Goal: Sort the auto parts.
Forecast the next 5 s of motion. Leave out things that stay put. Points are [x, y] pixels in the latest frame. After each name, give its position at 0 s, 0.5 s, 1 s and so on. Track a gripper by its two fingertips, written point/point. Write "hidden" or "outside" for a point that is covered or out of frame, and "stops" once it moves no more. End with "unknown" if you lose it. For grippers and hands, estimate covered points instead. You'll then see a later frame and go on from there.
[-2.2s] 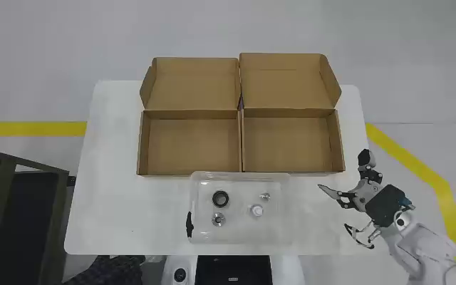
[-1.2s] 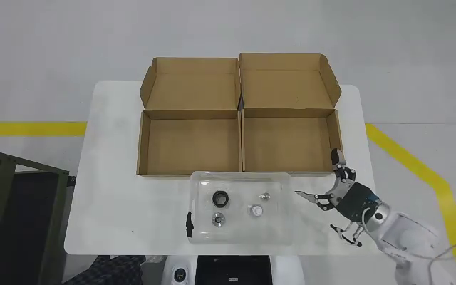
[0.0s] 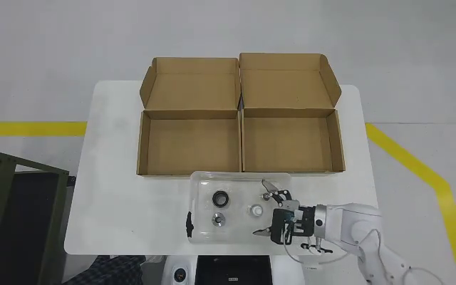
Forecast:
white plastic bottle: [256, 211] [256, 211] [256, 211] [257, 210] [259, 204] [267, 185] [276, 158] [276, 138] [264, 133] [261, 135] [260, 135]
robot's right gripper: [254, 236]/[260, 184] [253, 237]/[257, 185] [252, 233]/[254, 192] [249, 219]/[250, 205] [249, 215]/[250, 200] [261, 193]/[265, 177] [277, 159]/[283, 145] [268, 139]/[276, 128] [257, 134]/[265, 124] [252, 140]/[262, 125] [251, 152]/[276, 114]

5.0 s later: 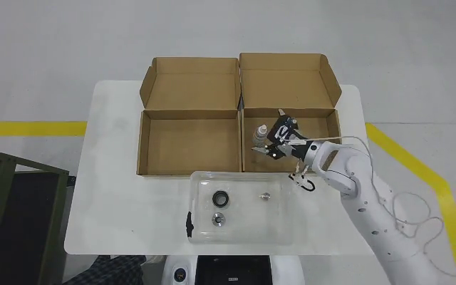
small metal fitting: [265, 197] [265, 197] [265, 197] [265, 197] [265, 197] [265, 197] [261, 196] [253, 194] [243, 189] [250, 179] [264, 168]
robot's right gripper: [251, 152]/[276, 114] [253, 199]/[269, 148] [254, 227]/[263, 175] [259, 231]/[264, 182] [261, 228]/[266, 182] [260, 217]/[263, 185] [261, 198]/[262, 194] [248, 199]/[249, 194] [237, 190]/[238, 185] [244, 176]/[245, 170] [251, 172]/[253, 167]

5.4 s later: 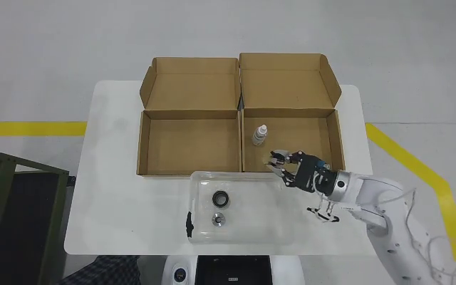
small metal fitting: [275, 160] [278, 151] [276, 146] hidden hidden hidden hidden [274, 144] stops
robot's right gripper: [267, 162]/[268, 158] [272, 153]/[274, 149] [270, 146]/[271, 142] [270, 147]/[271, 142] [266, 153]/[273, 135] [267, 151]/[279, 123] [260, 170]/[274, 133] [234, 203]/[241, 164] [221, 220]/[222, 184] [219, 213]/[220, 184] [216, 213]/[217, 184]

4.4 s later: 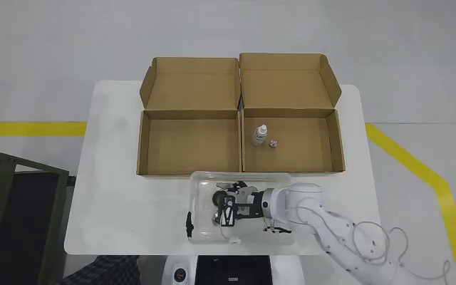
black cylindrical sleeve: [221, 199] [221, 199] [219, 198] [217, 196] [223, 189] [234, 179] [243, 168] [249, 156] [238, 144] [228, 131] [223, 127]
robot's right gripper: [219, 213]/[220, 184] [217, 213]/[218, 184] [214, 210]/[215, 188] [212, 207]/[213, 187] [218, 202]/[219, 181] [232, 191]/[236, 167] [244, 176]/[250, 153] [242, 167]/[249, 144] [227, 156]/[234, 135] [218, 142]/[226, 124] [215, 135]/[222, 118]

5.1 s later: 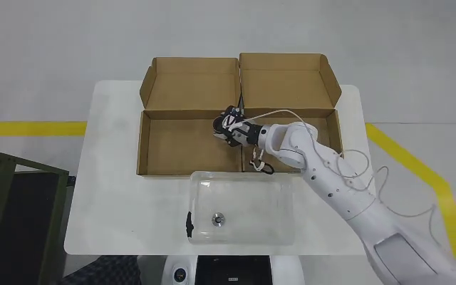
silver metal bushing: [219, 219] [219, 219] [219, 219] [219, 219] [219, 219] [219, 219] [219, 219] [219, 219] [219, 219] [219, 218] [219, 208]
robot's right gripper: [214, 135]/[222, 119] [212, 136]/[219, 121] [212, 138]/[221, 120] [207, 144]/[222, 107] [205, 167]/[217, 124] [207, 209]/[215, 159] [212, 232]/[215, 185] [216, 235]/[217, 192] [216, 235]/[217, 196] [214, 225]/[214, 207] [212, 217]/[213, 202]

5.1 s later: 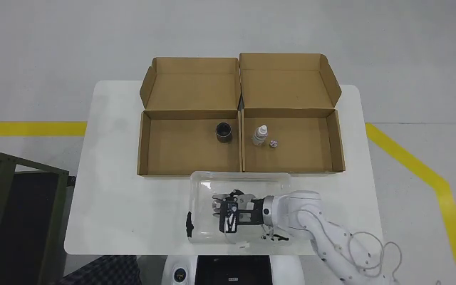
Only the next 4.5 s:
silver metal bushing: [219, 206] [227, 197] [234, 188] [229, 175] [222, 162] [216, 150] [216, 150] [216, 151] [216, 151] hidden
robot's right gripper: [214, 214]/[214, 199] [221, 201]/[224, 184] [230, 195]/[234, 177] [223, 187]/[227, 169] [212, 166]/[216, 150] [209, 157]/[212, 144] [209, 158]/[213, 146] [211, 158]/[214, 146] [213, 161]/[217, 144] [207, 158]/[212, 137]

